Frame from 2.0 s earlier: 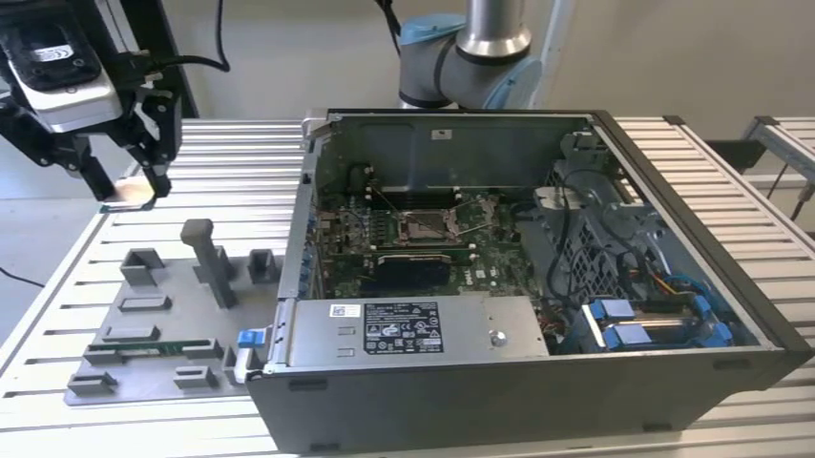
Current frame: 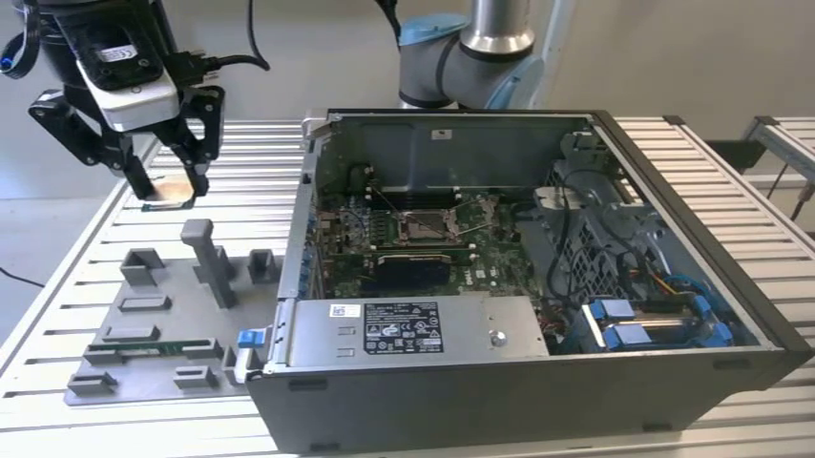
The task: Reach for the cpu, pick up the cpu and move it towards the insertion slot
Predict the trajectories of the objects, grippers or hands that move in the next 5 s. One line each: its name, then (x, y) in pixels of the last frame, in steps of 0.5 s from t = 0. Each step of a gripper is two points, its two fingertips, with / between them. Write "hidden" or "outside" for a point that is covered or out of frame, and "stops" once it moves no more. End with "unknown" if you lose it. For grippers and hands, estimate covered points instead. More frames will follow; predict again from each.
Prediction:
square silver CPU chip: (169, 192) (184, 192) (199, 192) (215, 191) (229, 191) (241, 191) (245, 191) (249, 191) (252, 191) stops
gripper: (179, 193)/(179, 193) (192, 193)/(192, 193) (208, 193)/(208, 193) (224, 193)/(224, 193) (239, 193)/(239, 193) (250, 194)/(250, 194) (257, 194)/(257, 194) (259, 194)/(259, 194) (261, 194)/(261, 194) stops

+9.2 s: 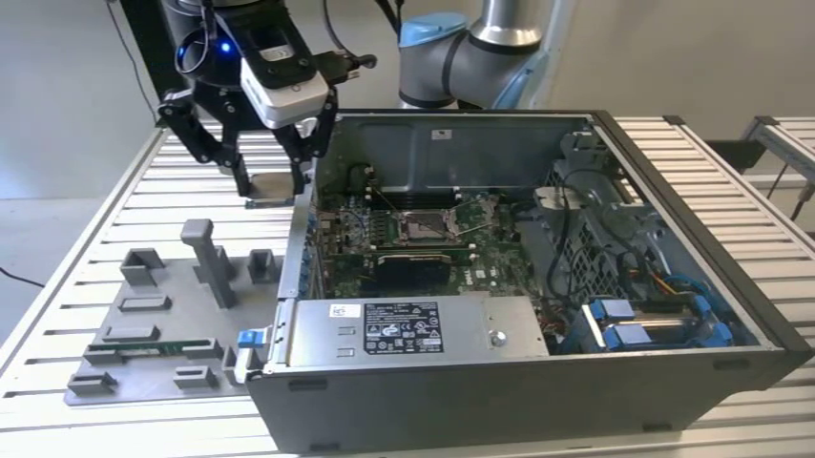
square silver CPU chip: (270, 190) (272, 190) (274, 190) (277, 190) (279, 190) (282, 189) (284, 189) (287, 189) (289, 188) stops
gripper: (278, 194)/(278, 194) (280, 194)/(280, 194) (282, 194)/(282, 194) (284, 194)/(284, 194) (286, 194)/(286, 194) (288, 194)/(288, 194) (291, 194)/(291, 194) (294, 194)/(294, 194) (296, 194)/(296, 194) stops

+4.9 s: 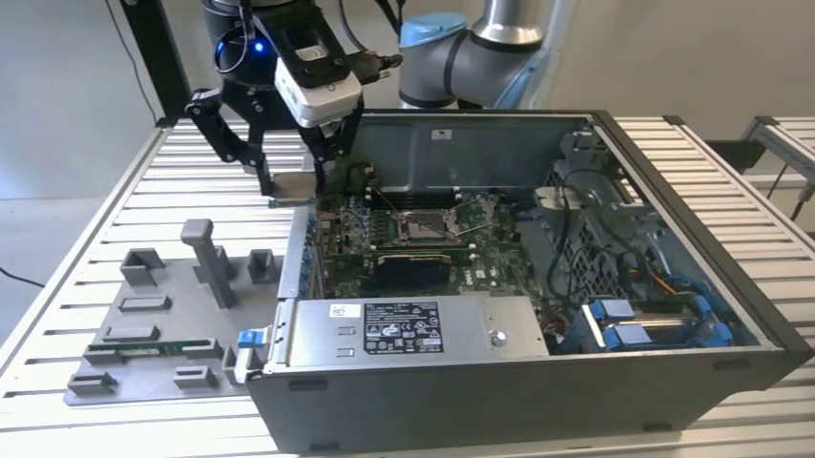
square silver CPU chip: (294, 188) (296, 188) (297, 188) (299, 188) (302, 188) (308, 188) (315, 188) (321, 188) (330, 188) (340, 187) (354, 187)
gripper: (300, 194)/(300, 194) (302, 194)/(302, 194) (303, 194)/(303, 194) (305, 194)/(305, 194) (308, 194)/(308, 194) (314, 194)/(314, 194) (322, 193)/(322, 193) (327, 194)/(327, 194) (334, 194)/(334, 194) (342, 194)/(342, 194) (356, 194)/(356, 194)

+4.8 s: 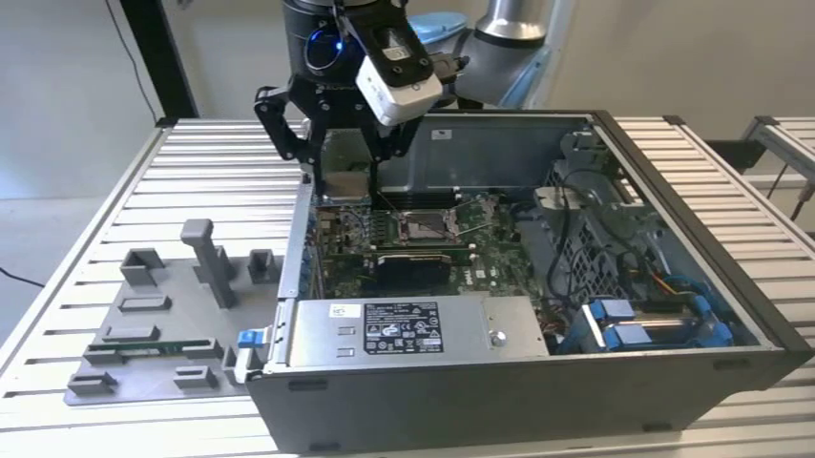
square silver CPU chip: (346, 187) (366, 187) (384, 187) (401, 186) (412, 186) (422, 186) (433, 186) (444, 186) (446, 186) (445, 184) (442, 176)
gripper: (349, 194)/(349, 194) (367, 194)/(367, 194) (388, 194)/(388, 194) (405, 194)/(405, 194) (422, 194)/(422, 194) (436, 195)/(436, 195) (443, 195)/(443, 195) (444, 196)/(444, 196) (445, 196)/(445, 196) (444, 194)/(444, 194) (442, 185)/(442, 185)

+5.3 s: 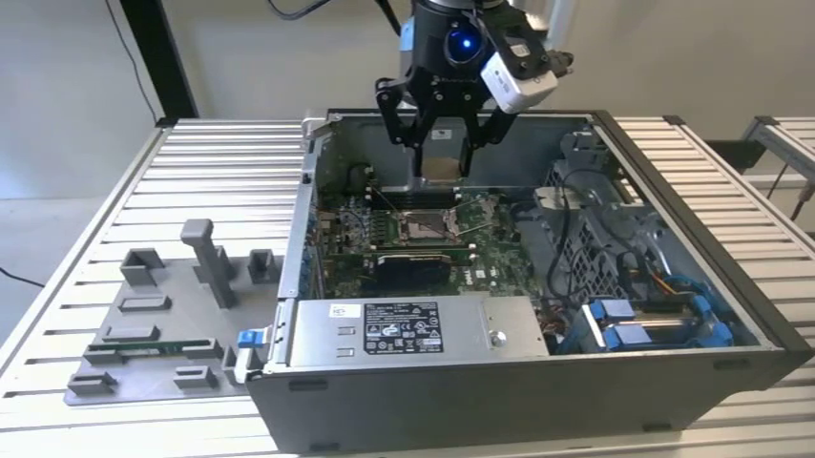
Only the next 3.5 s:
square silver CPU chip: (441, 170) (439, 161) (437, 152) (435, 143) (434, 136) stops
gripper: (441, 180)/(441, 180) (438, 170)/(438, 170) (436, 161)/(436, 161) (434, 151)/(434, 151) (434, 143)/(434, 143) stops

